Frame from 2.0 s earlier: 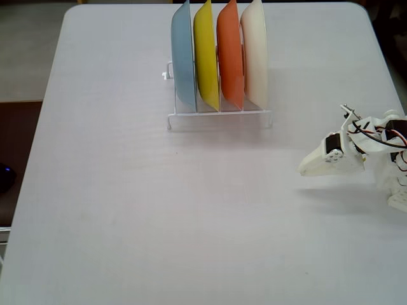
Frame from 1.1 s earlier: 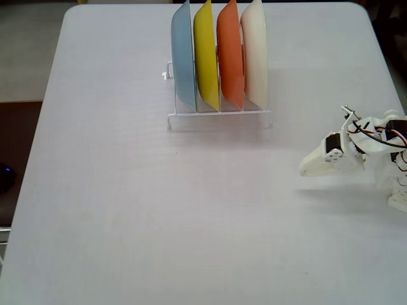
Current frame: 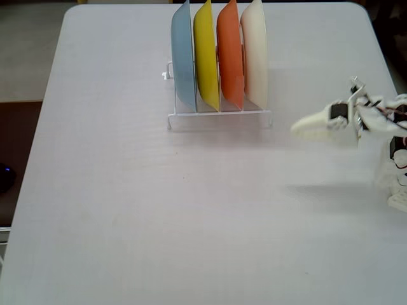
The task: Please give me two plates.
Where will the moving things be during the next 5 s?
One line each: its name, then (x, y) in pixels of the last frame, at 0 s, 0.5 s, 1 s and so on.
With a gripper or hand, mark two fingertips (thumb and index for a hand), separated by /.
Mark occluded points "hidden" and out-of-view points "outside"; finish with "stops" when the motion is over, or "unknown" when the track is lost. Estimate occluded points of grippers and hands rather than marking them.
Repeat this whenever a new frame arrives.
cream plate: (255, 53) (255, 53) (255, 53) (255, 53) (255, 53) (256, 53) (262, 48) (267, 31) (274, 18) (290, 14) (274, 35)
gripper: (292, 129)/(292, 128) (303, 68)/(303, 68) (299, 48)/(287, 44) (285, 39)/(269, 37) (279, 27)/(261, 27) (266, 28)/(251, 28) (262, 26)/(261, 25) outside outside outside outside

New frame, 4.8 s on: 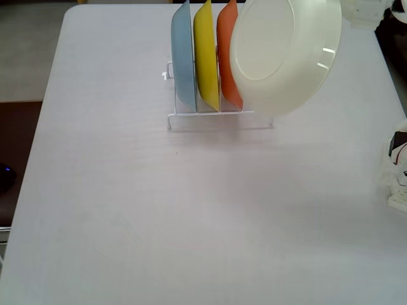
cream plate: (286, 41) (257, 27) (225, 36) (210, 50) (197, 62) (193, 64) (191, 63) (142, 102) hidden hidden hidden
human hand: outside outside outside outside (112, 129)/(133, 146) (148, 109)/(151, 130) (143, 107)/(148, 130) (86, 140)/(93, 167) outside outside outside
gripper: outside outside outside outside outside outside (243, 3)/outside (237, 33)/(246, 3) (253, 46)/(253, 46) (265, 32)/(258, 28) (247, 32)/(231, 29)

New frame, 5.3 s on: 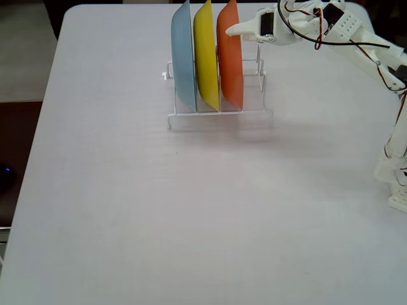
orange plate: (231, 54) (235, 54) (243, 45) (249, 48) (255, 56) (257, 63) (242, 71) (233, 74) (230, 75) (227, 77) hidden
gripper: (243, 33)/(231, 30) (239, 26)/(238, 26) (249, 8)/(248, 7) outside outside outside outside outside outside (274, 25)/outside (262, 72)/(263, 42)

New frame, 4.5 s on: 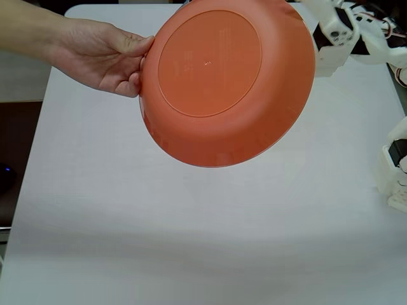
gripper: (271, 29)/outside (262, 75)/(262, 46) (272, 105)/(270, 100) (284, 126)/(284, 126) (291, 140)/(291, 140) (295, 155)/(295, 155) (298, 160)/(298, 159) stops

